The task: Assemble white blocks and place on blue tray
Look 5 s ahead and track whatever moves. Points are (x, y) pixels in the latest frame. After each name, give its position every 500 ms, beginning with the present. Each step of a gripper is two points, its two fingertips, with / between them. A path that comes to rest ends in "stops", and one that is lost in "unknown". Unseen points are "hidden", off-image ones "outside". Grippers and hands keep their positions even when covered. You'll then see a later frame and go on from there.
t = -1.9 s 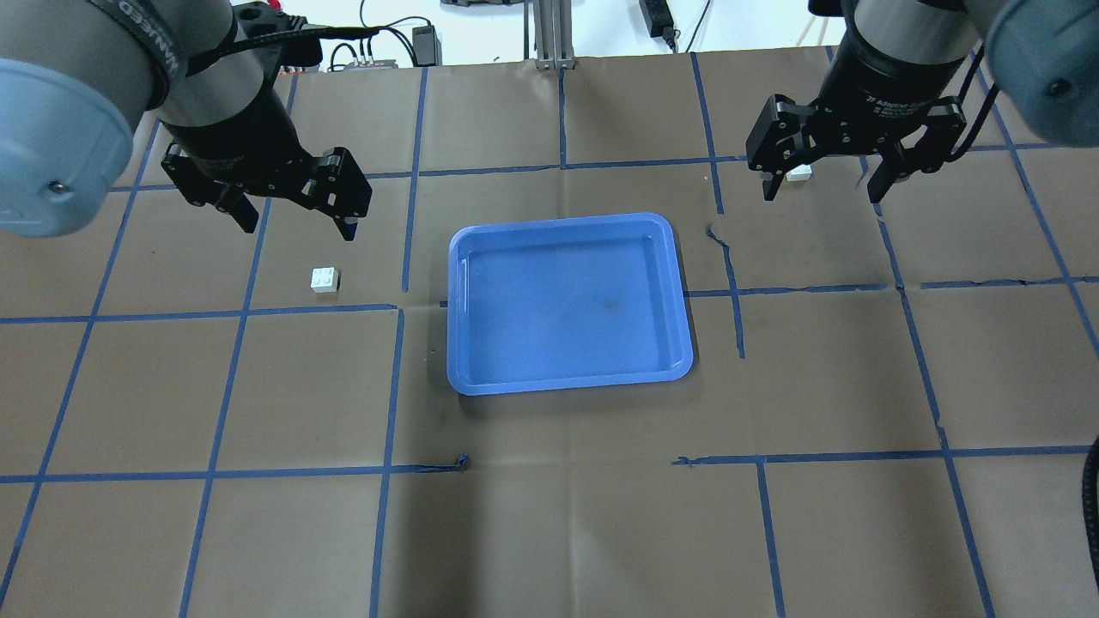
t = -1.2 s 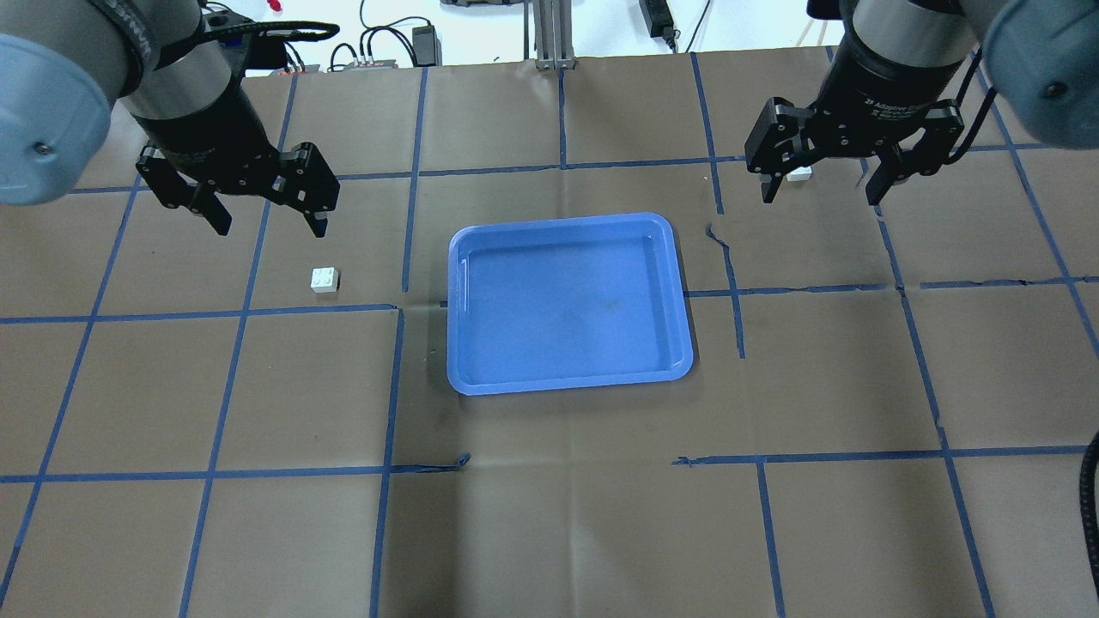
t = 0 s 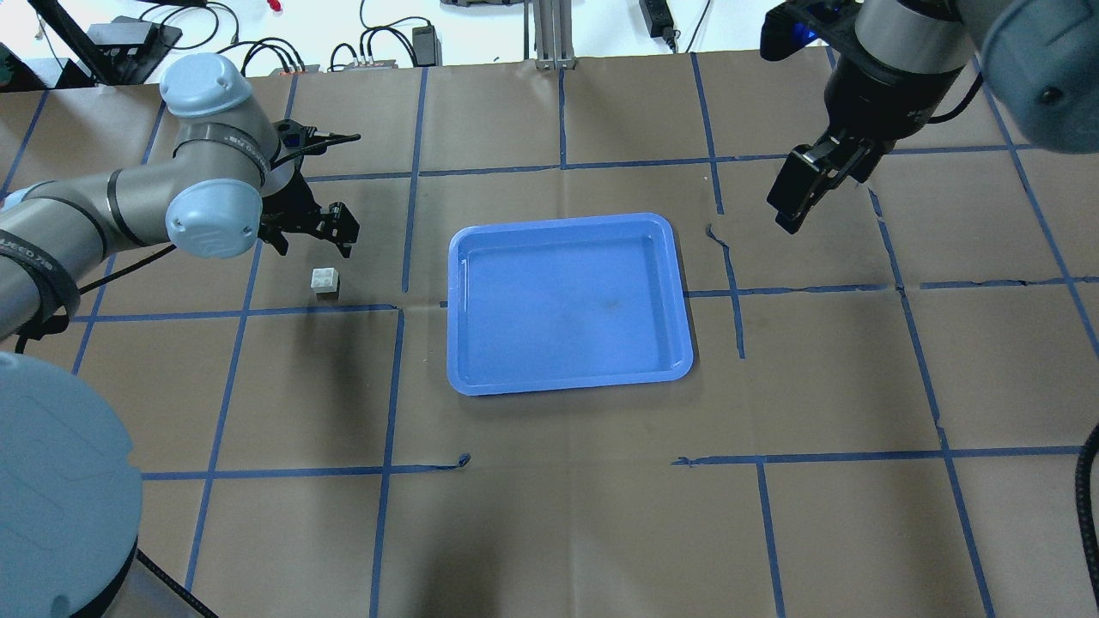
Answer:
small white block: (325, 280) (325, 280) (332, 268) (363, 261) (472, 271) hidden hidden hidden hidden (551, 306) (551, 306)
robot's left gripper: (287, 249)/(345, 250) (303, 271)/(351, 273) (318, 275)/(339, 275) (352, 250)/(373, 254) (471, 255)/(485, 271) (533, 283)/(538, 304) (551, 298)/(553, 318) (553, 288)/(557, 321) (535, 251)/(545, 309) (443, 233)/(462, 299) (347, 222)/(384, 287)
robot's right gripper: (787, 225)/(850, 180) (836, 219)/(857, 159) (893, 167)/(886, 108) (900, 114)/(879, 62) (866, 121)/(845, 72) (850, 149)/(835, 104) (829, 171)/(816, 127) (813, 186)/(800, 141) (810, 196)/(796, 151) (804, 187)/(795, 157) (803, 175)/(798, 157)

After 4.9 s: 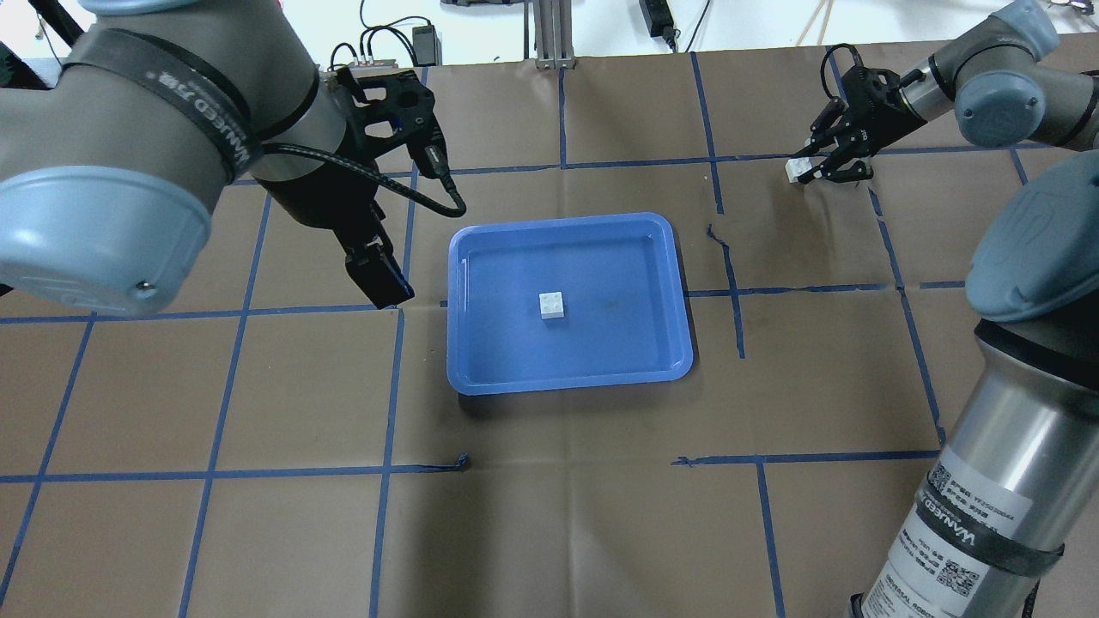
small white block: (797, 168) (808, 144) (774, 156) (718, 191) (642, 241) (595, 278) (587, 296) (582, 301) (574, 304) stops
robot's left gripper: (375, 224)/(403, 293) (288, 220)/(351, 263) (238, 227)/(327, 240) (224, 234)/(319, 237) (222, 234)/(317, 235) (213, 243)/(311, 244) stops
robot's right gripper: (801, 178)/(796, 160) (810, 154)/(806, 135) (787, 154)/(782, 134) (725, 205)/(720, 184) (637, 252)/(636, 231) (589, 296)/(590, 274) (584, 307)/(585, 285) (580, 311)/(580, 290) (574, 316)/(575, 295) stops

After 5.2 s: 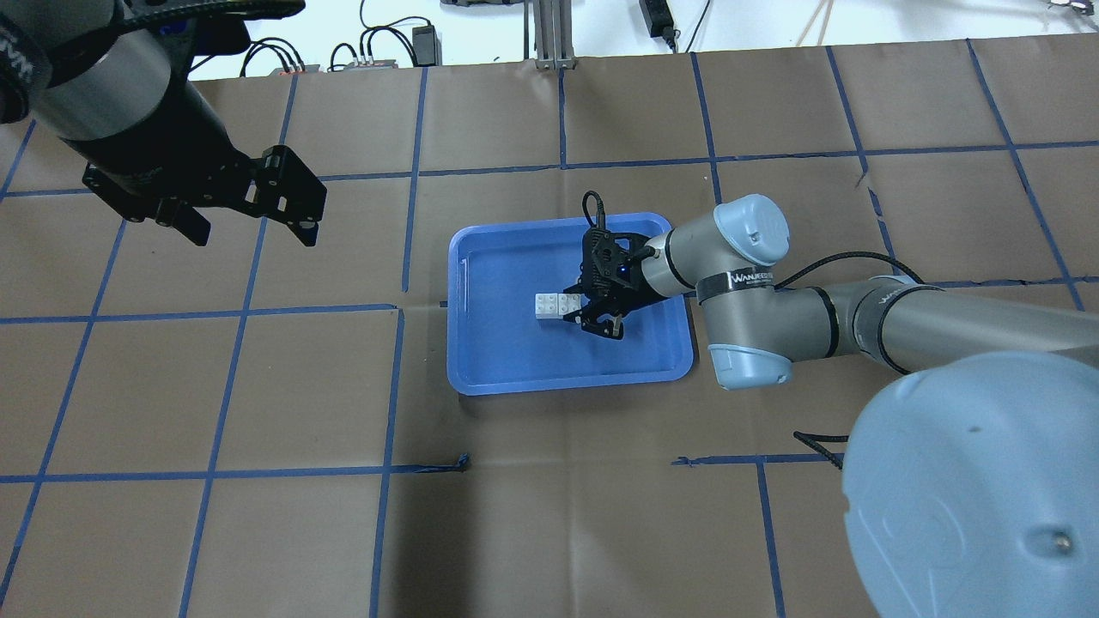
robot's right gripper: (569, 317)/(569, 295) (568, 315)/(569, 294) (569, 316)/(569, 295) (568, 315)/(569, 293) (568, 316)/(569, 292) (569, 321)/(570, 286) (570, 311)/(573, 265) (588, 282)/(599, 228) (636, 251)/(670, 208) (707, 220)/(775, 201) (763, 188)/(852, 180)

